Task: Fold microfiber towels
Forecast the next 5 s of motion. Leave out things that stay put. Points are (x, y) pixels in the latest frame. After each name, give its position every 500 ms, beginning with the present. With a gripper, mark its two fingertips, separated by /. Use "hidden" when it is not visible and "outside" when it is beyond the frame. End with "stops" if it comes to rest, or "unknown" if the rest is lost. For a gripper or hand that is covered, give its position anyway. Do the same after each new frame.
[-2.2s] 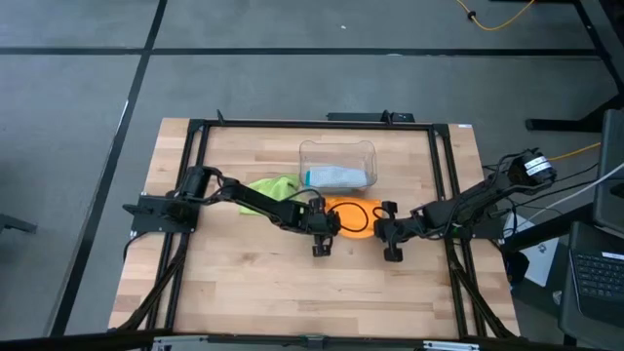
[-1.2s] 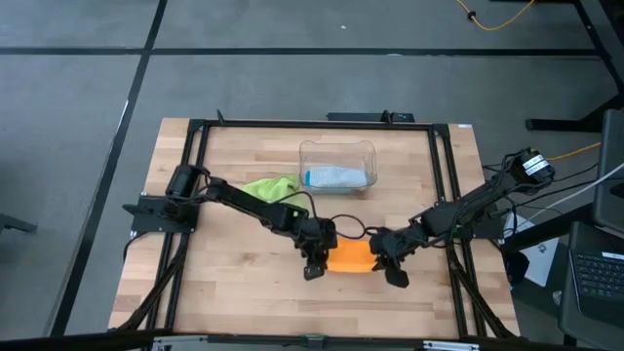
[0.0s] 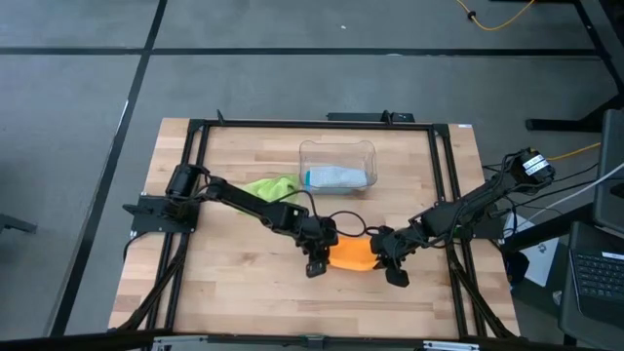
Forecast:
orange microfiber towel: (350, 253) (349, 256) (348, 260) (346, 261) (346, 261) (345, 259) (343, 256) (340, 253) (336, 249) stops
robot's left gripper: (328, 263)/(328, 264) (326, 266)/(326, 272) (325, 268)/(325, 276) (309, 252)/(310, 260) (282, 246)/(281, 254) (262, 238)/(262, 247) (267, 223)/(268, 232) (280, 224)/(282, 233) (279, 224)/(281, 232) (286, 227)/(288, 236) (290, 227)/(292, 236)
robot's right gripper: (375, 270)/(374, 268) (377, 275)/(376, 268) (380, 280)/(378, 270) (367, 262)/(366, 252) (351, 263)/(347, 253) (353, 266)/(347, 257) (348, 262)/(346, 252) (340, 250)/(345, 243) (331, 247)/(336, 238) (336, 258)/(333, 247) (341, 253)/(337, 246)

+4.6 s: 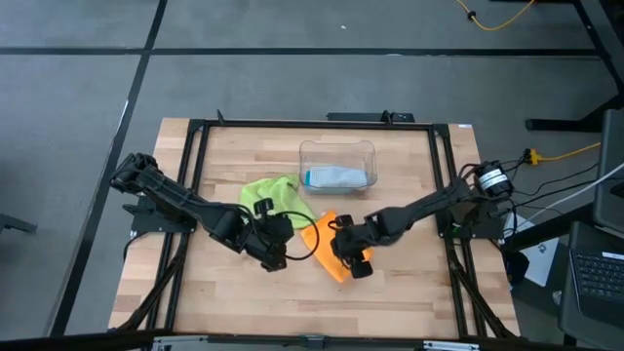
orange microfiber towel: (335, 247) (331, 248) (330, 245) (334, 259) stops
robot's left gripper: (288, 228)/(290, 237) (291, 227)/(293, 236) (291, 227)/(293, 236) (291, 227)/(293, 236) (292, 228)/(294, 237) (306, 241)/(308, 250) (316, 275)/(316, 284) (313, 281)/(314, 289) stops
robot's right gripper: (339, 259)/(336, 248) (339, 253)/(337, 245) (332, 252)/(335, 247) (335, 265)/(338, 260) (337, 267)/(338, 260) (339, 283)/(340, 275) (349, 274)/(351, 266) (350, 274)/(352, 266) (350, 274)/(352, 266) (354, 284)/(355, 276) (348, 286)/(350, 270)

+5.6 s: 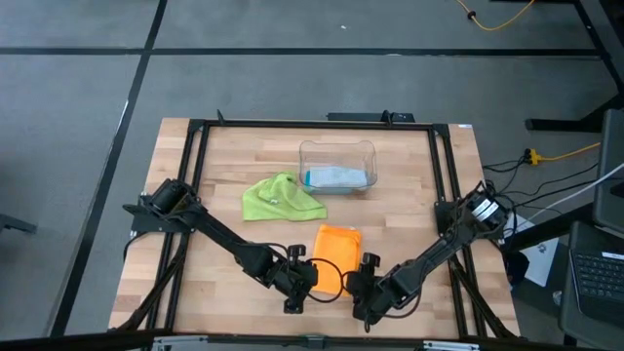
orange microfiber towel: (336, 260) (336, 260) (336, 260) (336, 260) (338, 259) (340, 258) (340, 257) (338, 257) (333, 264) (330, 284) (331, 278)
robot's left gripper: (312, 278)/(312, 287) (312, 278)/(311, 287) (316, 294)/(312, 303) (317, 284)/(314, 292) (316, 279)/(313, 288) (314, 276)/(311, 289) (316, 272)/(313, 282) (315, 273)/(315, 274) (312, 285)/(312, 285) (306, 304)/(306, 305) (314, 288)/(314, 288)
robot's right gripper: (350, 292)/(353, 277) (353, 292)/(355, 276) (355, 303)/(352, 287) (355, 301)/(353, 285) (356, 298)/(354, 282) (356, 297)/(354, 281) (354, 290)/(355, 278) (354, 284)/(354, 282) (350, 293)/(350, 293) (346, 310)/(346, 310) (348, 290)/(349, 290)

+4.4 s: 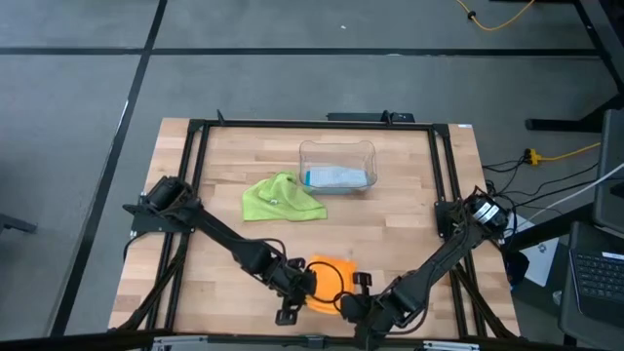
orange microfiber towel: (330, 285) (331, 279) (330, 274) (330, 270) (329, 268) stops
robot's left gripper: (306, 304)/(306, 304) (313, 292)/(313, 292) (314, 273)/(314, 273) (312, 266)/(312, 268) (307, 259)/(308, 263) (307, 259)/(308, 263) (307, 259)/(308, 263) (308, 257)/(309, 261) (306, 239)/(308, 248) (298, 238)/(301, 248) (273, 232)/(275, 242)
robot's right gripper: (346, 311)/(346, 311) (348, 295)/(348, 295) (349, 274)/(349, 273) (350, 270)/(351, 266) (351, 270)/(352, 265) (353, 270)/(354, 268) (331, 279)/(331, 279) (336, 272)/(336, 272) (336, 273)/(336, 272) (331, 274)/(331, 273) (319, 289)/(319, 288)

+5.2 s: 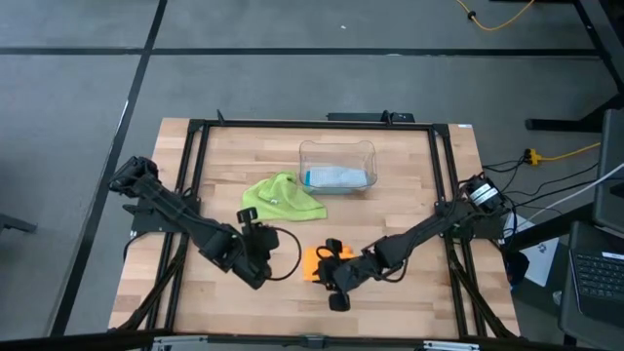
orange microfiber towel: (328, 264) (328, 264) (328, 264) (328, 264) (328, 264) (328, 264) (329, 264) (329, 261) (329, 258) (330, 251) (334, 234)
robot's right gripper: (314, 284)/(314, 277) (318, 289)/(316, 277) (324, 290)/(322, 277) (335, 277)/(335, 265) (334, 296)/(331, 283) (330, 296)/(328, 278) (329, 296)/(328, 278) (329, 289)/(328, 271) (331, 276)/(333, 260) (329, 259)/(330, 257) (334, 243)/(334, 241)

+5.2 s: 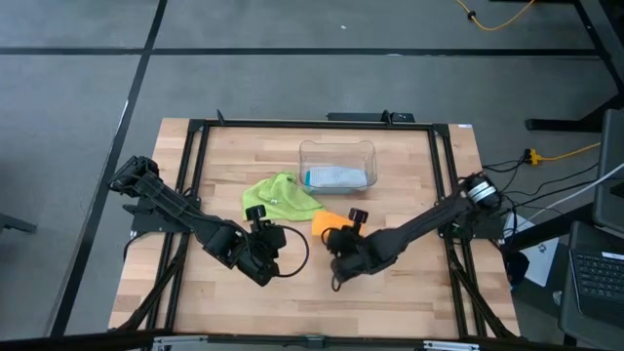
orange microfiber towel: (336, 226) (338, 187) (338, 168) (335, 175) stops
robot's left gripper: (281, 230)/(283, 240) (281, 230)/(283, 240) (281, 230)/(283, 240) (281, 230)/(283, 240) (281, 230)/(283, 240) (281, 230)/(283, 240) (281, 230)/(283, 240) (282, 231)/(285, 241) (284, 227)/(287, 237) (266, 213)/(268, 222) (245, 217)/(247, 225)
robot's right gripper: (336, 232)/(336, 231) (340, 191)/(341, 190) (337, 170)/(337, 169) (332, 186)/(332, 178) (328, 180)/(330, 166) (331, 185)/(334, 172) (335, 184)/(338, 172) (338, 179)/(342, 166) (376, 218)/(377, 203) (386, 246)/(389, 232) (377, 260)/(379, 246)

